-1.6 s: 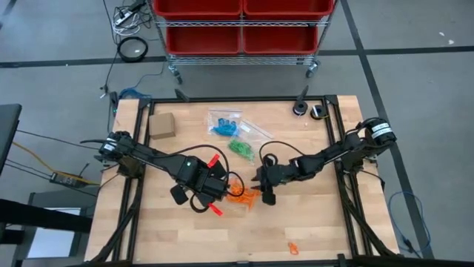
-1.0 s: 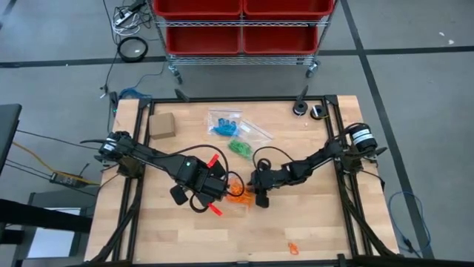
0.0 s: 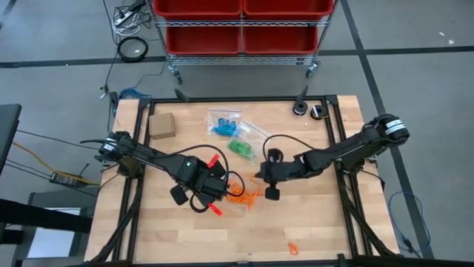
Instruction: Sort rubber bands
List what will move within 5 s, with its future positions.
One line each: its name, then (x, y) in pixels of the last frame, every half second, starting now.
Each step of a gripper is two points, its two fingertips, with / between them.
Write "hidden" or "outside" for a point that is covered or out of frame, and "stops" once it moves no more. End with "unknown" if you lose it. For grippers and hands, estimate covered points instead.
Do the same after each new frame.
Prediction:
orange rubber band: (256, 182) (259, 182) (263, 183) (267, 183) (267, 183) (253, 175) (236, 174) (234, 181) (233, 188) (234, 190) (236, 192)
robot's right gripper: (256, 176)/(256, 176) (268, 184)/(269, 181) (276, 186)/(276, 185) (280, 190)/(281, 185) (275, 189)/(275, 189) (258, 172)/(258, 172) (234, 170)/(234, 170) (225, 177)/(225, 177) (229, 181)/(230, 174) (255, 184)/(257, 175) (267, 185)/(269, 178)

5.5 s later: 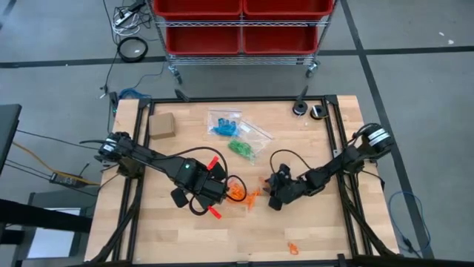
orange rubber band: (256, 194) (256, 194) (256, 194) (256, 194) hidden hidden hidden (248, 194) (241, 180) (235, 172) (236, 180)
robot's right gripper: (265, 189)/(267, 182) (258, 177)/(258, 177) (234, 171)/(234, 171) (222, 184)/(221, 182) (236, 188)/(235, 179) (245, 196)/(246, 189) (240, 198)/(240, 192) (242, 189)/(242, 189) (241, 175)/(241, 175) (231, 162)/(231, 162) (221, 178)/(221, 178)

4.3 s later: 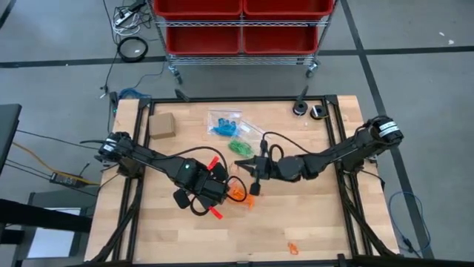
orange rubber band: (235, 169) (235, 177) (236, 185) (238, 191) (241, 194) (241, 194) (241, 194) (241, 194) (240, 194) hidden hidden
orange rubber band: (250, 202) hidden hidden hidden (256, 197) (257, 196) (258, 191) (253, 179) (233, 179) hidden hidden
robot's right gripper: (236, 163)/(236, 163) (221, 172)/(221, 172) (230, 189)/(230, 188) (240, 193)/(241, 180) (258, 193)/(259, 184) (256, 196)/(257, 189) (261, 189)/(261, 189) (254, 174)/(254, 174) (228, 178)/(228, 178) (222, 189)/(221, 187) (233, 190)/(233, 177)

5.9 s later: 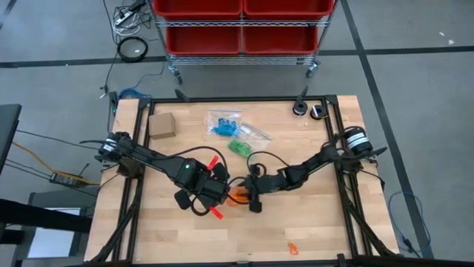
robot's right gripper: (239, 195)/(239, 187) (239, 192)/(239, 191) (246, 177)/(246, 177) (230, 184)/(230, 184) (223, 181)/(223, 181) (229, 190)/(228, 181) (248, 188)/(248, 178) (254, 188)/(255, 180) (253, 183)/(254, 176) (245, 190)/(246, 183) (241, 191)/(241, 191)

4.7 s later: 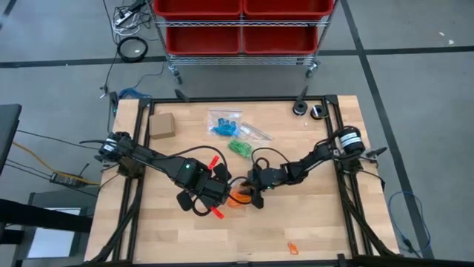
robot's right gripper: (241, 194)/(241, 187) (244, 190)/(244, 190) (245, 170)/(245, 170) (224, 169)/(224, 169) (223, 188)/(223, 187) (238, 193)/(237, 182) (259, 192)/(259, 184) (260, 189)/(261, 187) (258, 182)/(258, 182) (247, 179)/(247, 179) (226, 189)/(226, 189)

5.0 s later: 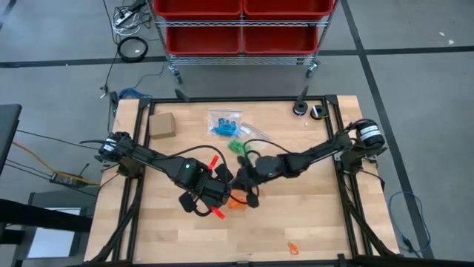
clear zip bag with orange rubber bands: (239, 194) (240, 194) (241, 194) (243, 191) (243, 191) (242, 194) (242, 195) (236, 195) (226, 192) (228, 194) (223, 188)
orange rubber band: (238, 200) (238, 200) (239, 200) (241, 197) (240, 197) (241, 198) (241, 198) (237, 197) (228, 196) (233, 197) (225, 189)
orange rubber band: (239, 198) (239, 199) (240, 199) (242, 196) (242, 195) (243, 197) (242, 197) (238, 196) (229, 195) (235, 196) (227, 188)
orange rubber band: (238, 197) (238, 197) (239, 197) (241, 195) (240, 194) (241, 196) (241, 196) (237, 195) (227, 194) (233, 195) (225, 187)
robot's left gripper: (214, 191)/(214, 191) (217, 192)/(216, 192) (220, 186)/(220, 186) (218, 185)/(218, 185) (217, 188)/(217, 188) (220, 192)/(220, 192) (222, 195)/(222, 195) (223, 195)/(223, 195) (208, 189)/(208, 189) (214, 189)/(214, 189) (206, 182)/(206, 182)
robot's right gripper: (226, 189)/(226, 189) (228, 194)/(228, 194) (231, 195)/(230, 186) (255, 195)/(255, 185) (263, 200)/(264, 192) (262, 190)/(262, 190) (256, 180)/(256, 180) (247, 174)/(247, 174) (241, 173)/(241, 173) (228, 178)/(228, 178) (224, 176)/(224, 176)

